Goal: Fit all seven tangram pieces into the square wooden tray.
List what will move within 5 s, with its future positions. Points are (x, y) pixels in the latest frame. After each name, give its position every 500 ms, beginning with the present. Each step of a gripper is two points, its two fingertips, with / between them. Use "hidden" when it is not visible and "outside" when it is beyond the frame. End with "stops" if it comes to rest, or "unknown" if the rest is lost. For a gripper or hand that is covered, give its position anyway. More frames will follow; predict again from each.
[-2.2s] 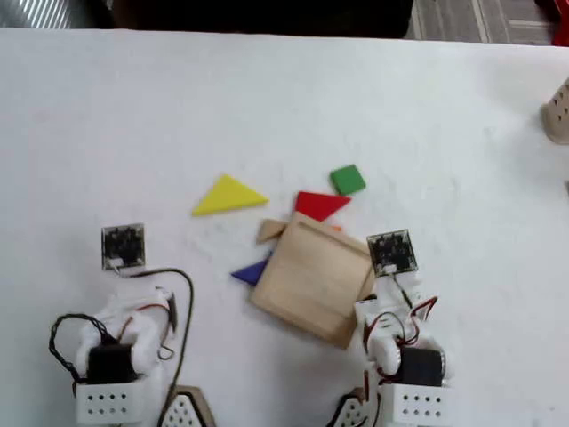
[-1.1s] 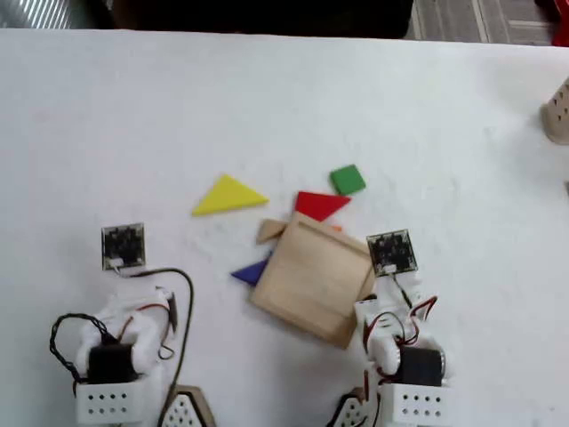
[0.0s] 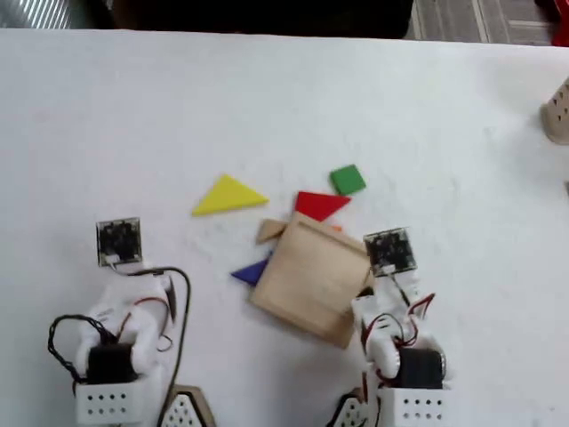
square wooden tray: (318, 278) (318, 278) (318, 278) (321, 273) (322, 265) (321, 264) (325, 262) (325, 268) (251, 248) (169, 223) (138, 211)
left gripper: (151, 278)/(160, 278) (180, 233)/(189, 231) (231, 224)/(263, 231) (258, 243)/(285, 254) (265, 245)/(287, 253) (267, 247)/(280, 253) (273, 244)/(283, 250) (270, 247)/(281, 253) (200, 245)/(211, 247) (123, 243)/(135, 240) (99, 244)/(110, 238)
right gripper: (373, 290)/(365, 293) (406, 294)/(397, 296) (405, 295)/(397, 297) (406, 295)/(397, 297) (406, 295)/(397, 297) (406, 295)/(397, 297) (406, 295)/(397, 297) (406, 295)/(397, 297) (385, 292)/(377, 295) (359, 288)/(350, 293) (324, 287)/(316, 294)

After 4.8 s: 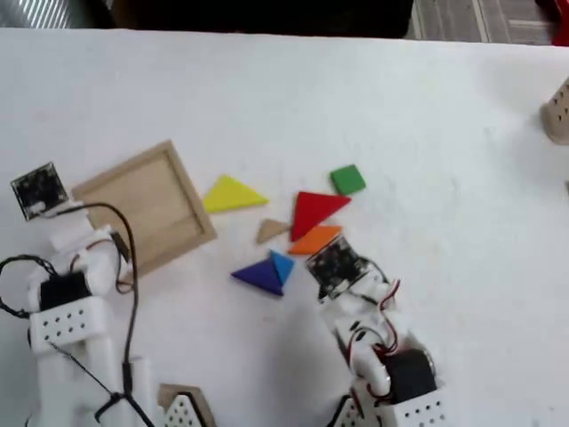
square wooden tray: (144, 213) (128, 207) (121, 205) (127, 202) (130, 201) (129, 197) (129, 197) (129, 197) (132, 202) (136, 205) (145, 214)
red triangle: (314, 210) (314, 210) (314, 210) (314, 210) (314, 210) (314, 210) (317, 208) (317, 208) (327, 204) stops
orange parallelogram: (315, 239) (315, 239) (315, 239) hidden hidden (317, 240) hidden (319, 239) (339, 229) stops
small blue triangle: (281, 265) hidden (281, 263) (285, 268) (285, 270) hidden (292, 273) hidden hidden (324, 272) (324, 272)
left gripper: (104, 246)/(115, 241) (91, 240)/(102, 234) (86, 238)/(97, 231) (90, 235)/(101, 228) (93, 233)/(104, 227) (92, 231)/(103, 225) (92, 231)/(103, 225) (92, 231)/(103, 225) (94, 234)/(105, 228) (97, 235)/(107, 230) (103, 237)/(113, 235)
right gripper: (341, 289)/(333, 295) (297, 283)/(290, 291) (262, 286)/(256, 294) (291, 257)/(283, 263) (289, 249)/(281, 255) (269, 250)/(261, 256) (290, 253)/(282, 258) (259, 282)/(252, 289) (284, 235)/(276, 241) (274, 213)/(265, 218) (255, 206)/(246, 210)

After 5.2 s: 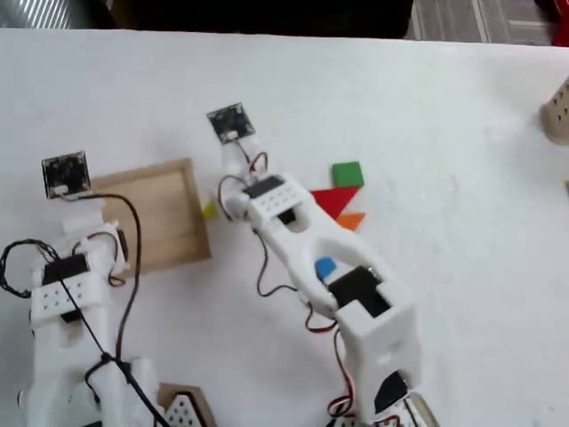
square wooden tray: (149, 218) (153, 217) (169, 227) (188, 238) (183, 247) (183, 251) (215, 258) (233, 247) stops
yellow triangle: (231, 201) (266, 206) (266, 206) (266, 206) (269, 204) (275, 206) (293, 207) (307, 203) stops
red triangle: (329, 203) (333, 203) (333, 203) (335, 203) (337, 203) (342, 203) (351, 204) stops
orange parallelogram: (340, 229) hidden (340, 229) (340, 230) hidden (341, 230) hidden (347, 246) stops
small tan triangle: hidden (280, 230) (280, 230) (280, 230) (280, 230) (284, 234) (297, 238) (310, 238) stops
dark purple triangle: hidden (297, 242) hidden (297, 242) (298, 243) (301, 248) (308, 257) stops
small blue triangle: (324, 272) (324, 272) (324, 272) (324, 272) (325, 274) (326, 279) (330, 287) stops
left gripper: (105, 238)/(116, 237) (108, 238)/(118, 236) (123, 243)/(133, 242) (140, 248)/(150, 248) (134, 254)/(145, 254) (135, 254)/(146, 255) (168, 255)/(178, 258) (185, 251)/(196, 252) (187, 251)/(212, 258) (205, 255)/(246, 272) (254, 259)/(279, 271)
right gripper: (248, 203)/(239, 207) (289, 210)/(280, 215) (254, 208)/(245, 213) (273, 211)/(264, 216) (283, 213)/(274, 218) (279, 210)/(270, 214) (309, 219)/(300, 224) (342, 235)/(333, 239) (360, 252)/(351, 254) (367, 254)/(357, 257) (383, 259)/(373, 260)

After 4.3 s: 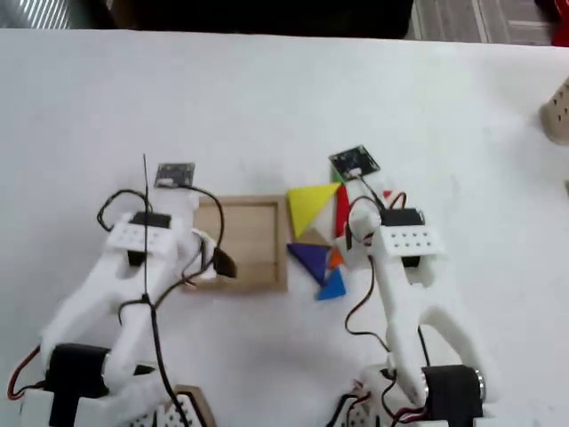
left gripper: (185, 253)/(233, 272) (234, 258)/(266, 271) (284, 262)/(299, 271) (297, 262)/(315, 272) (276, 257)/(316, 277) (196, 255)/(231, 263) (164, 251)/(180, 252) (156, 251)/(167, 251) stops
right gripper: (360, 253)/(351, 255) (376, 257)/(367, 259) (392, 262)/(383, 263) (393, 264)/(384, 265) (386, 265)/(376, 266) (359, 270)/(349, 273) (325, 279)/(316, 284) (314, 280)/(304, 286) (314, 266)/(294, 278) (314, 259)/(289, 274) (311, 254)/(289, 268)

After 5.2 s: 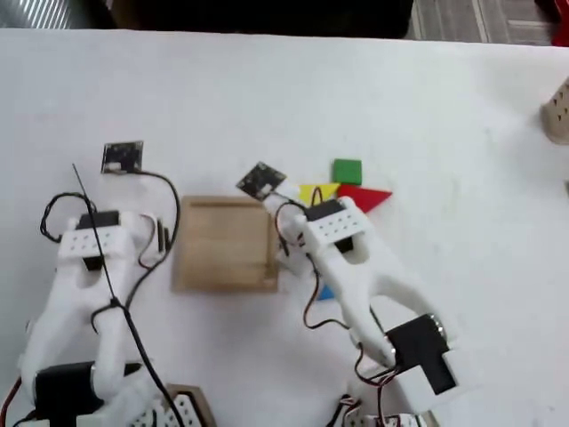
left gripper: (155, 248)/(165, 248) (155, 248)/(165, 248) (152, 248)/(162, 247) (144, 246)/(155, 245) (136, 244)/(147, 243) (138, 244)/(149, 242) (146, 244)/(156, 243) (171, 245)/(181, 245) (200, 259)/(210, 262) (213, 258)/(223, 262) (229, 245)/(239, 248)
right gripper: (309, 251)/(289, 263) (305, 254)/(287, 266) (293, 257)/(277, 268) (268, 258)/(253, 270) (244, 260)/(229, 271) (253, 251)/(237, 262) (283, 235)/(266, 246) (358, 257)/(346, 261) (386, 280)/(375, 281) (389, 286)/(378, 286) (389, 286)/(378, 286)

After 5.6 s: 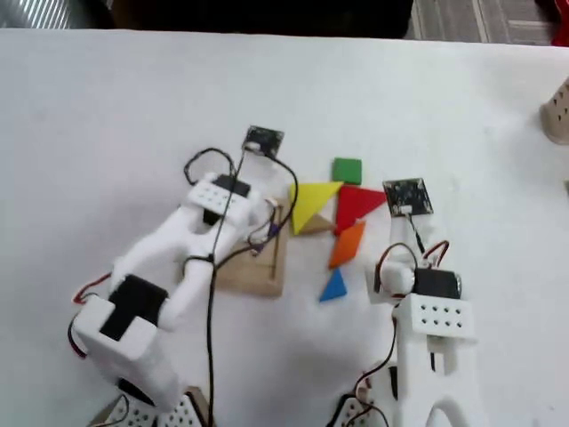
square wooden tray: (236, 244) (236, 244) (236, 244) (236, 244) (236, 244) (237, 244) (242, 245) (247, 245) (248, 243) (250, 240) (251, 238)
dark purple triangle: (258, 230) hidden hidden hidden hidden (256, 227) hidden hidden hidden hidden (275, 213)
left gripper: (250, 225)/(260, 229) (258, 224)/(268, 228) (274, 238)/(284, 242) (262, 232)/(272, 236) (251, 227)/(261, 230) (245, 225)/(255, 228) (262, 239)/(272, 243) (274, 248)/(284, 253) (269, 239)/(279, 243) (263, 230)/(273, 234) (259, 222)/(269, 226)

